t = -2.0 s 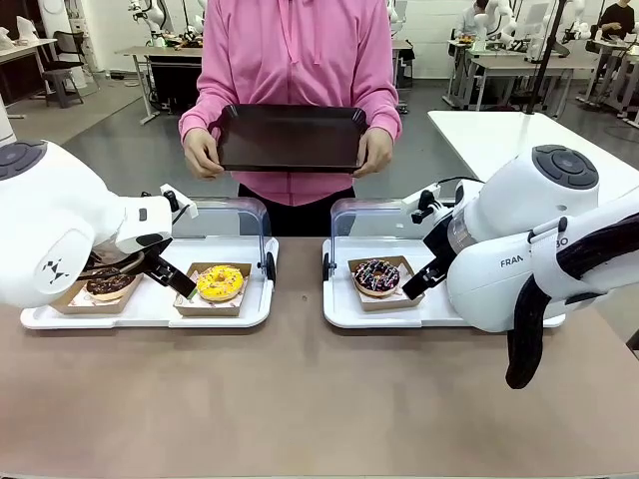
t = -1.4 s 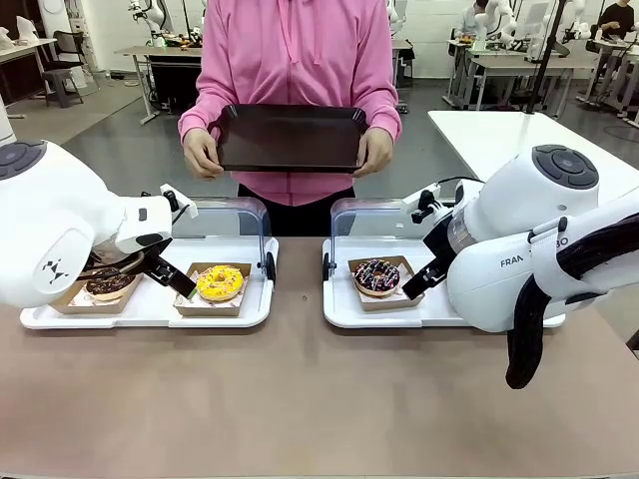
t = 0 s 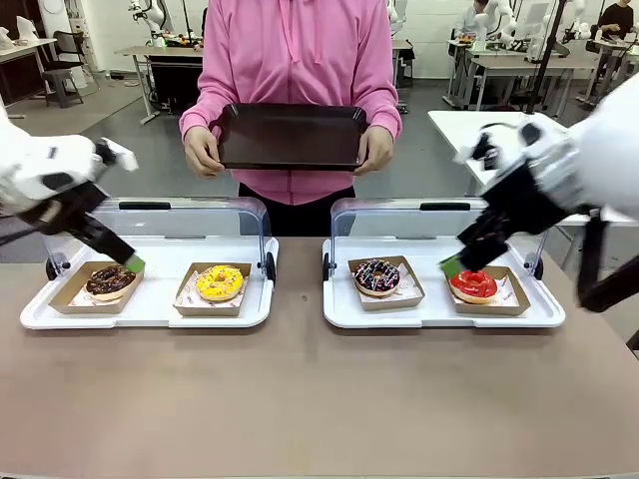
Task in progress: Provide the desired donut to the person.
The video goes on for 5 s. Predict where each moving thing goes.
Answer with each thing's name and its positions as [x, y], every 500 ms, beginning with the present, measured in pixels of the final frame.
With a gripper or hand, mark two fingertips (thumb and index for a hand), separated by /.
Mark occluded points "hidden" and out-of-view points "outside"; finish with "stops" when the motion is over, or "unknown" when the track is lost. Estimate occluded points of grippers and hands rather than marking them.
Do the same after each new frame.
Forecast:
black serving tray: [291, 137] [291, 137] [289, 135] [289, 129] [289, 122] [291, 118] [291, 120] [291, 121] [295, 130] [307, 135] [319, 135]
hand on the left: [218, 160]/[224, 168] [218, 160]/[224, 168] [216, 157]/[222, 165] [215, 142]/[220, 150] [214, 121]/[217, 131] [215, 112]/[218, 121] [216, 113]/[219, 123] [215, 116]/[218, 126] [218, 131]/[214, 154] [226, 155]/[215, 187] [232, 169]/[218, 197]
hand on the right: [359, 162]/[355, 172] [359, 161]/[355, 171] [358, 159]/[354, 169] [359, 147]/[354, 157] [361, 128]/[356, 139] [362, 119]/[357, 131] [362, 122]/[357, 133] [361, 125]/[357, 136] [362, 136]/[366, 149] [368, 145]/[375, 159] [379, 145]/[386, 158]
robot's left gripper: [143, 270]/[113, 250] [79, 250]/[58, 234] [35, 227]/[17, 214] [23, 216]/[7, 205] stops
robot's right gripper: [457, 246]/[439, 273] [520, 216]/[508, 245] [545, 199]/[532, 226] [549, 187]/[538, 215] [552, 185]/[540, 212] [566, 180]/[548, 206] [570, 177]/[549, 202] stops

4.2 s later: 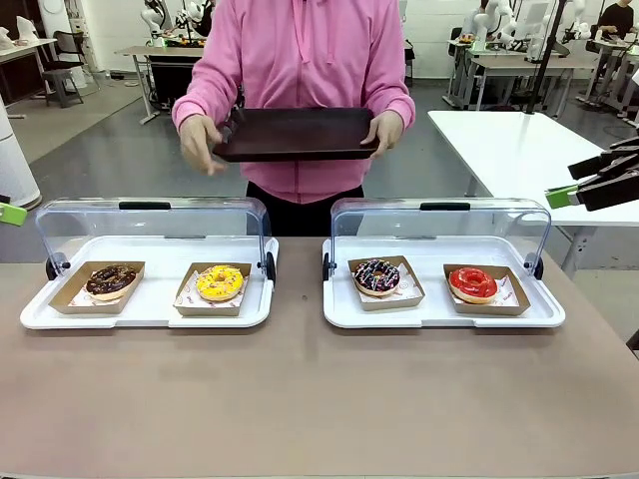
black serving tray: [298, 135] [313, 135] [323, 135] [313, 135] [303, 136] stops
hand on the left: [220, 140]/[212, 173] [231, 166]/[218, 197] [233, 171]/[218, 198] [232, 175]/[218, 198] [230, 180]/[218, 198] [230, 183]/[218, 198] stops
hand on the right: [362, 143]/[372, 157] [371, 146]/[377, 161] [384, 144]/[391, 157] [373, 144]/[379, 158] [361, 145]/[368, 159] [354, 146]/[361, 160] stops
robot's left gripper: [23, 220]/[9, 207] [23, 220]/[8, 208] [23, 220]/[8, 208] [22, 220]/[8, 208] [65, 242]/[54, 216] [138, 312]/[146, 270] [157, 314]/[166, 271] [154, 312]/[164, 270] [162, 310]/[171, 268] [177, 307]/[186, 270] [176, 312]/[184, 276]

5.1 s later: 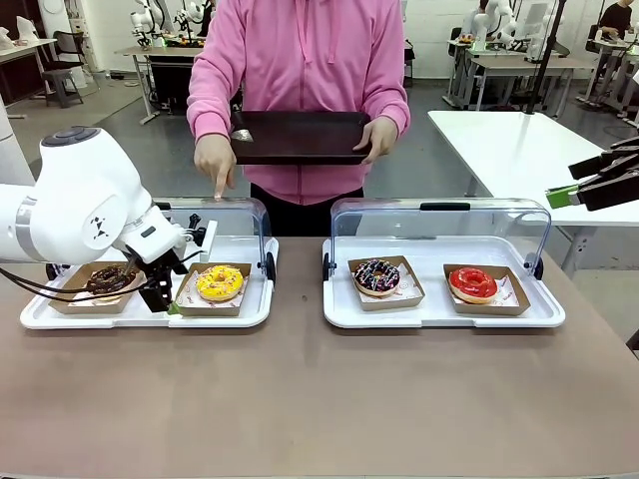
yellow donut in cardboard box: [215, 288] [215, 288] [219, 283] [218, 280] [204, 281] [174, 259] [144, 237] [132, 235] stops
black serving tray: [299, 138] [298, 138] [298, 138] [298, 138] [298, 138] [299, 140] [299, 142] [297, 141] [295, 147] [297, 165] [298, 177]
hand on the left: [232, 186]/[218, 200] [231, 186]/[218, 200] [231, 187]/[218, 200] [231, 187]/[218, 200] [230, 183]/[217, 196] [229, 165]/[216, 179] [227, 146]/[214, 161] [225, 138]/[210, 152] [220, 140]/[204, 154] [210, 155]/[195, 169] [204, 165]/[190, 181]
hand on the right: [354, 149]/[362, 163] [354, 148]/[362, 163] [353, 148]/[361, 163] [353, 148]/[361, 163] [353, 148]/[363, 163] [358, 149]/[370, 163] [363, 150]/[377, 164] [362, 145]/[376, 164] [368, 148]/[381, 170] [385, 167]/[398, 182] [393, 178]/[405, 190]
robot's left gripper: [175, 313]/[184, 276] [184, 304]/[187, 289] [187, 304]/[189, 298] [193, 304]/[193, 303] [174, 314]/[174, 313] [153, 305]/[153, 304] [94, 264]/[95, 263] [67, 267]/[68, 267] stops

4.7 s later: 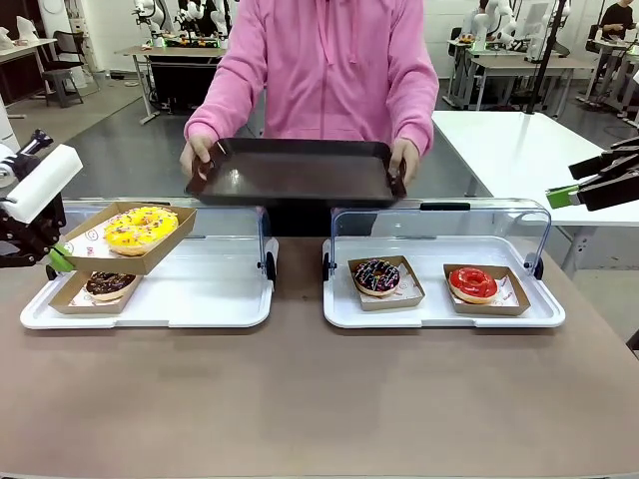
yellow donut in cardboard box: [128, 237] [128, 237] [128, 237] [139, 226] [200, 181] [258, 160] [256, 169] [254, 177] [253, 180] [252, 176] [259, 158]
black serving tray: [298, 173] [298, 180] [298, 187] [297, 188] [297, 189] [297, 189] [297, 189] [297, 189] [297, 189] [296, 182] [299, 163]
hand on the left: [207, 161]/[192, 176] [203, 168]/[189, 184] [199, 175]/[187, 193] [198, 177]/[187, 195] [198, 177]/[187, 195] [198, 177]/[187, 195] [198, 177]/[187, 195] [198, 177]/[187, 195] [198, 177]/[187, 195] [199, 171]/[188, 190] [215, 155]/[207, 170]
hand on the right: [392, 175]/[404, 187] [394, 181]/[405, 193] [395, 186]/[405, 198] [394, 187]/[404, 199] [394, 187]/[404, 199] [394, 187]/[404, 199] [394, 187]/[404, 199] [394, 187]/[404, 199] [394, 187]/[404, 199] [390, 179]/[401, 191] [378, 159]/[390, 173]
robot's left gripper: [69, 268]/[69, 267] [69, 268]/[69, 267] [69, 268]/[69, 267] [75, 260]/[75, 259] [167, 201]/[167, 200] [227, 180]/[227, 180] [225, 185]/[225, 184] [222, 204]/[228, 176] [218, 202]/[226, 170] [215, 204]/[223, 173] [213, 205]/[222, 174]

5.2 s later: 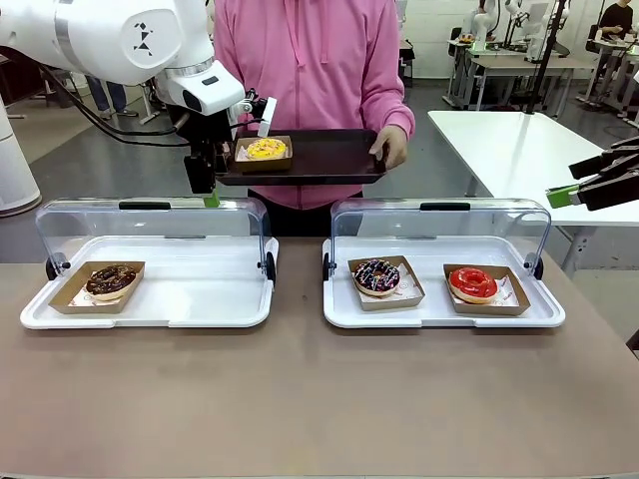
yellow donut in cardboard box: [264, 153] [268, 150] [268, 149] [272, 149] [275, 149] [273, 149] [261, 145] [242, 145] [229, 147] [219, 145] [216, 145]
black serving tray: [302, 157] [305, 156] [305, 155] [307, 155] [309, 156] [306, 156] [295, 152] [276, 152] [262, 153] [252, 152] [249, 152]
hand on the left: [225, 150]/[218, 164] [231, 151]/[225, 164] [231, 149]/[224, 161] [234, 147]/[224, 159] [237, 146]/[225, 158] [236, 147]/[224, 156] [222, 142]/[211, 152] [204, 144]/[193, 152] [191, 146]/[181, 153] [181, 143]/[172, 152] [178, 143]/[168, 152]
hand on the right: [372, 153]/[385, 167] [375, 163]/[386, 169] [376, 164]/[387, 169] [380, 164]/[391, 170] [382, 165]/[393, 171] [378, 166]/[389, 171] [369, 159]/[379, 165] [351, 157]/[359, 167] [355, 163]/[370, 178] [361, 181]/[376, 195] [362, 185]/[376, 199]
robot's left gripper: [214, 206]/[222, 174] [214, 205]/[222, 174] [213, 204]/[221, 173] [94, 193]/[104, 168] outside/[20, 235] [13, 262]/[27, 229] [15, 249]/[23, 218] stops

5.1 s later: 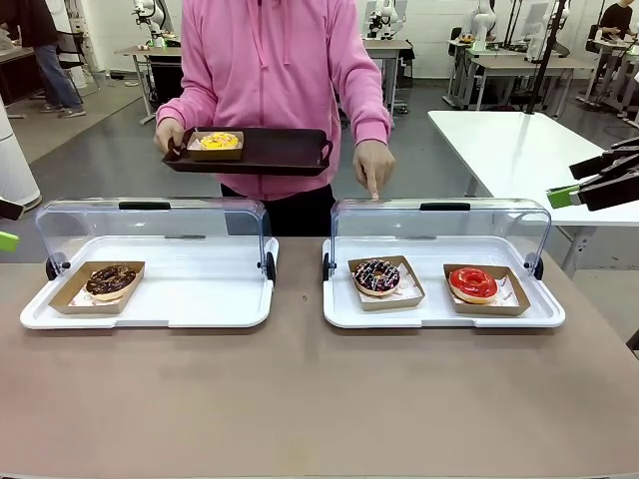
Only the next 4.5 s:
yellow donut in cardboard box: [216, 145] [227, 147] [243, 146] stops
black serving tray: [249, 152] [261, 153] [277, 153] stops
hand on the left: [178, 144]/[168, 152] [189, 146]/[178, 154] [206, 145]/[195, 154] stops
robot's right gripper: [571, 175]/[550, 200] [571, 175]/[550, 200] [511, 175]/[495, 214] [441, 221]/[440, 265] [441, 216]/[440, 261] [422, 249]/[431, 290] [397, 270]/[412, 309] [398, 273]/[414, 311] [404, 285]/[416, 310] [407, 298]/[410, 303]

